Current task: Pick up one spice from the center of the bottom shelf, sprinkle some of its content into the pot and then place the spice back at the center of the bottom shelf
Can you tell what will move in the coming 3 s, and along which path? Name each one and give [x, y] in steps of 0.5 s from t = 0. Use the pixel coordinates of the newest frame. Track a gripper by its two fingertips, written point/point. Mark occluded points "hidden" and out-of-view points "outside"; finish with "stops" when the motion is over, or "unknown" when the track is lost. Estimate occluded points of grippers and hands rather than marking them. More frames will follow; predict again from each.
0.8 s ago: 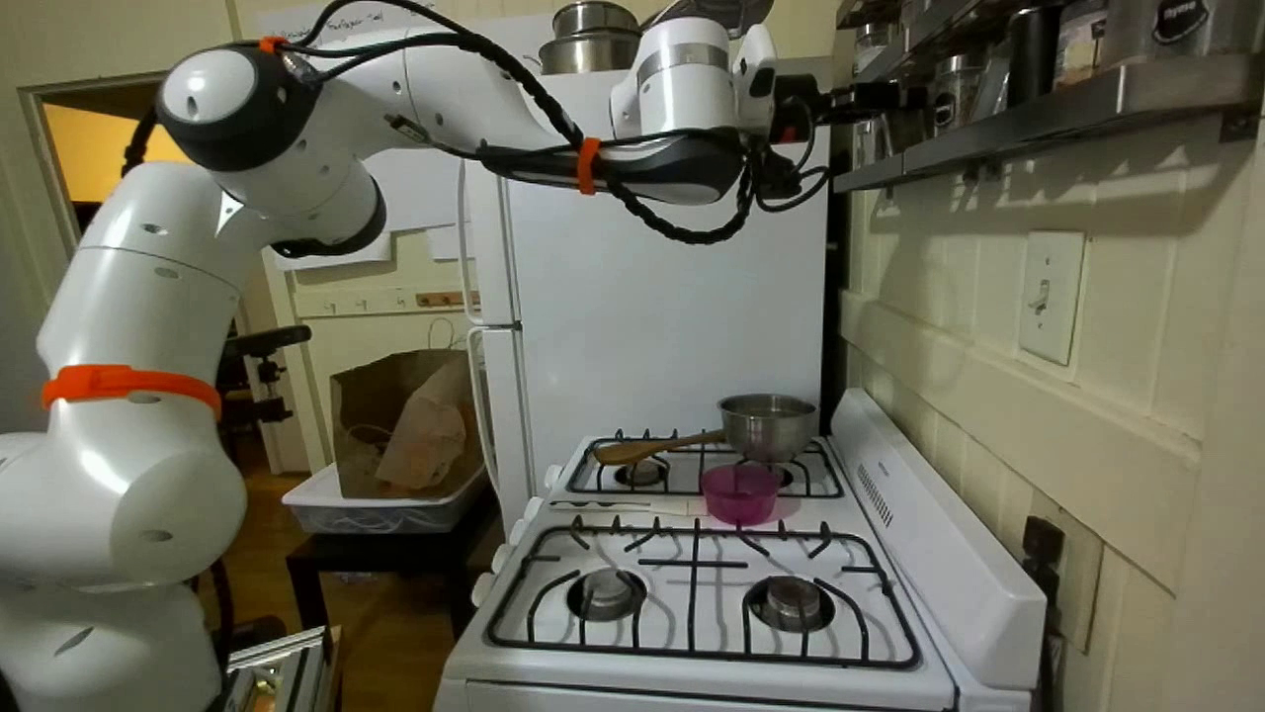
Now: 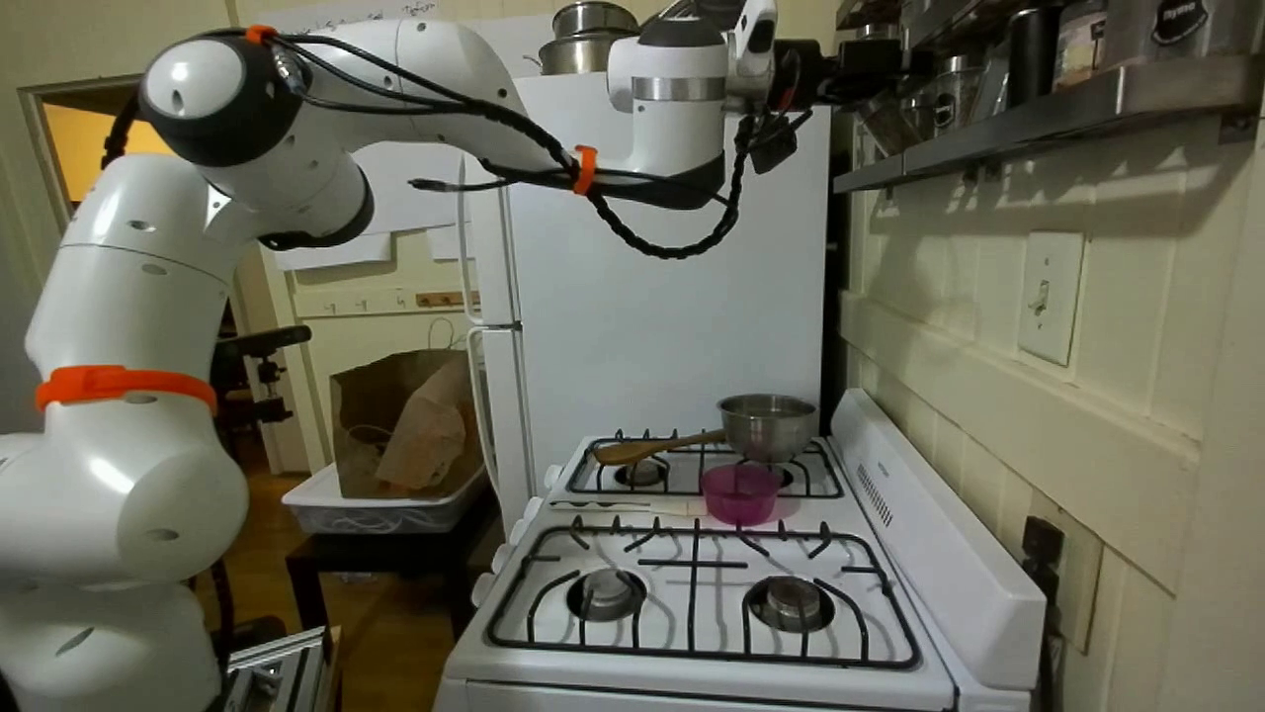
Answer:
gripper: [940, 64]/[903, 90] [938, 55]/[903, 98] [931, 53]/[892, 102] [923, 34]/[878, 100] [894, 34]/[835, 111] [758, 17]/[701, 93] [680, 50]/[619, 117]

